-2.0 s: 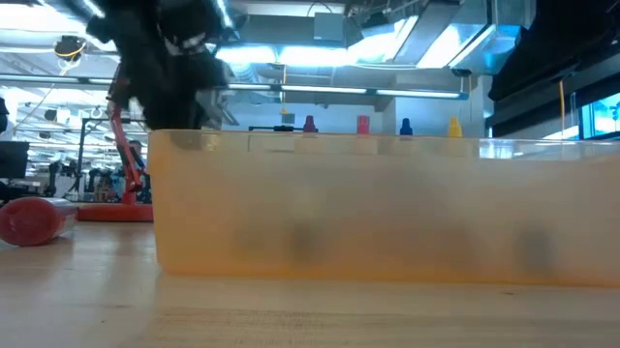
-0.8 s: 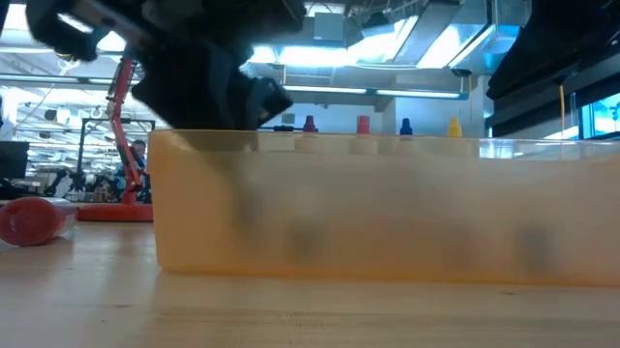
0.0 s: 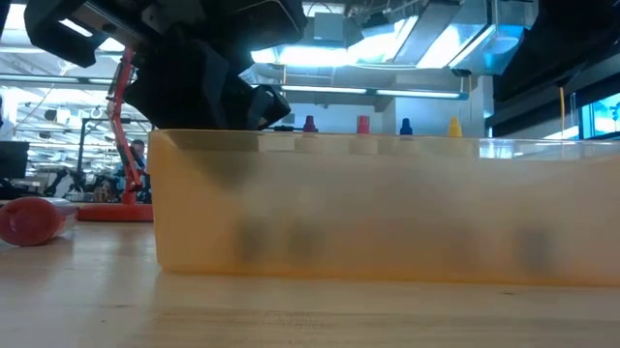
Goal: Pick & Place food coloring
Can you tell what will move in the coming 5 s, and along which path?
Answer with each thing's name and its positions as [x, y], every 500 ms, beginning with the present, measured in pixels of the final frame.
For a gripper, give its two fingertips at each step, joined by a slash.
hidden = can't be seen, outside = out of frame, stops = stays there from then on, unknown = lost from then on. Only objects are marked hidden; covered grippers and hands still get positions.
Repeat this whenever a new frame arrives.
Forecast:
orange food coloring bottle: [38, 220] [38, 220] [38, 220] [38, 220] [38, 220] [38, 220] [44, 220] [68, 203] [147, 61] [193, 0] [223, 1]
robot's left gripper: [252, 189]/[233, 186] [245, 79]/[236, 71] [181, 135]/[167, 127] [138, 146]/[114, 133] [115, 148]/[65, 135] [80, 191]/[19, 190] [66, 234]/[7, 238] [71, 222]/[33, 225] [195, 35]/[174, 14] outside outside
robot's right gripper: [500, 80]/[497, 90] [502, 82]/[499, 91] [504, 86]/[500, 95] [494, 84]/[492, 92] [493, 84]/[491, 92] [488, 82]/[487, 90] [488, 81]/[486, 89] [485, 77]/[484, 86] outside outside outside

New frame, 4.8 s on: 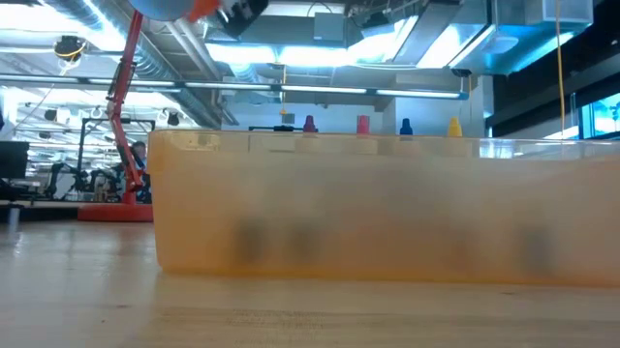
orange food coloring bottle: [223, 0] [223, 1] [223, 1] [222, 0] [250, 1] hidden hidden hidden hidden hidden hidden

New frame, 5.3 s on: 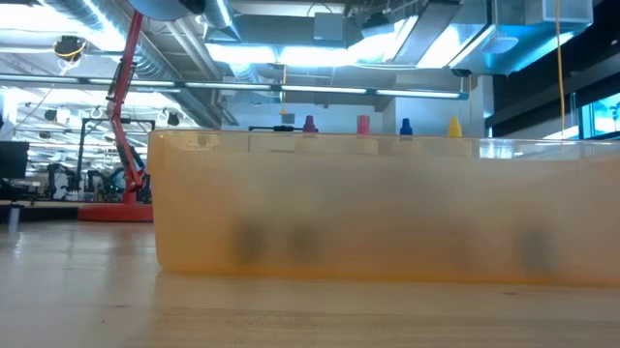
orange food coloring bottle: hidden [251, 68] [243, 122] [247, 166] [246, 177] [249, 177] stops
small dark food coloring bottle: [250, 230] [250, 230] [250, 230] [243, 230] [237, 230] stops
translucent orange bin: [392, 208] [392, 208] [392, 208] [384, 207] [377, 207] stops
robot's left gripper: outside [231, 51]/[222, 39] [239, 102]/[228, 93] [240, 140]/[229, 136] [238, 148]/[226, 143] [240, 148]/[228, 144] [240, 136]/[227, 133] [240, 79]/[231, 69] [231, 131]/[220, 127] [229, 183]/[221, 183] [231, 220]/[224, 223]
robot's right gripper: outside outside outside outside outside outside outside outside outside/[446, 24] outside/[465, 22] outside/[474, 28]

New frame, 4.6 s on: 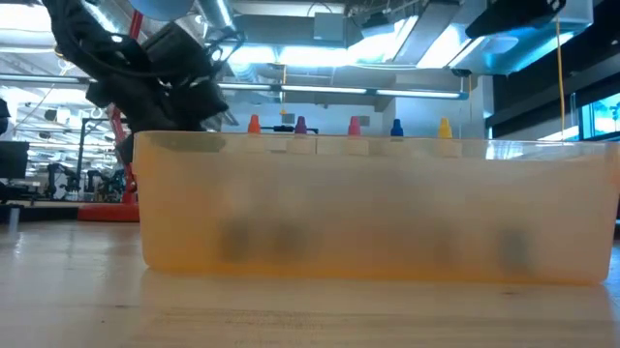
small dark food coloring bottle: hidden hidden hidden hidden hidden [281, 5] hidden hidden hidden [321, 26] [383, 124]
robot's left gripper: [233, 190]/[225, 191] [229, 225]/[222, 229] [226, 229]/[221, 230] [228, 177]/[226, 178] [260, 63]/[257, 59] [296, 11]/[293, 3] outside outside outside [268, 21]/[257, 1] [238, 61]/[234, 51]
robot's right gripper: outside/[469, 24] outside/[474, 28] outside/[474, 28] outside/[468, 23] outside outside outside outside outside [335, 3]/[334, 12] [398, 100]/[396, 109]

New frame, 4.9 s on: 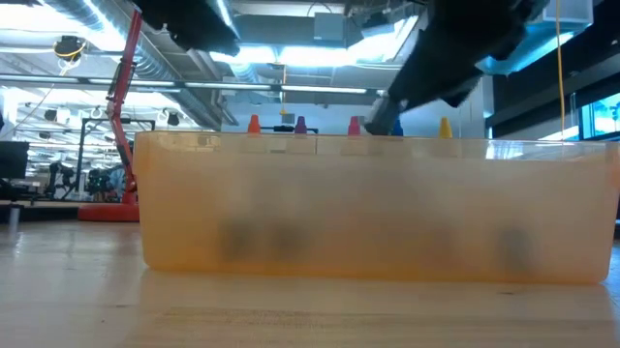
small dark food coloring bottle: [383, 115] [385, 159] [390, 194] [399, 215] [399, 215] [399, 216] [398, 230] stops
robot's left gripper: [239, 52]/[234, 40] [232, 80]/[229, 72] [218, 95]/[215, 88] [216, 97]/[213, 89] [218, 100]/[213, 92] [220, 120]/[214, 114] [221, 123]/[212, 119] [231, 149]/[223, 146] [249, 161]/[241, 156] [247, 213]/[236, 211] [244, 228]/[232, 228]
robot's right gripper: [391, 91]/[389, 100] [407, 113]/[406, 120] [384, 170]/[386, 174] [396, 187]/[399, 191] [396, 187]/[399, 191] [396, 187]/[399, 191] [395, 179]/[400, 187] outside outside outside/[480, 1] outside

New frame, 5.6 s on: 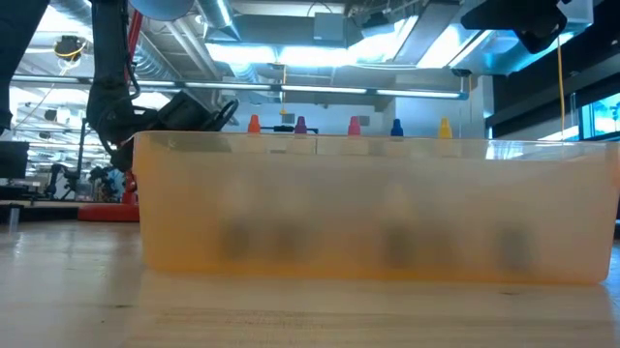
small white-capped food coloring bottle: hidden hidden [249, 117] [260, 61] [256, 19] [251, 13] [248, 12] [262, 12] hidden hidden hidden
robot's left gripper: [243, 230]/[234, 230] [242, 217]/[238, 216] [256, 124]/[252, 122] [263, 67]/[259, 62] [260, 38]/[254, 30] [259, 24]/[252, 15] [258, 24]/[250, 13] [249, 19]/outside outside outside outside
robot's right gripper: outside/[463, 13] outside/[463, 14] outside/[425, 2] [332, 6]/[332, 23] [262, 4]/[268, 18] [255, 6]/[260, 15] [257, 7]/[259, 13] [265, 11]/[268, 15] outside outside outside

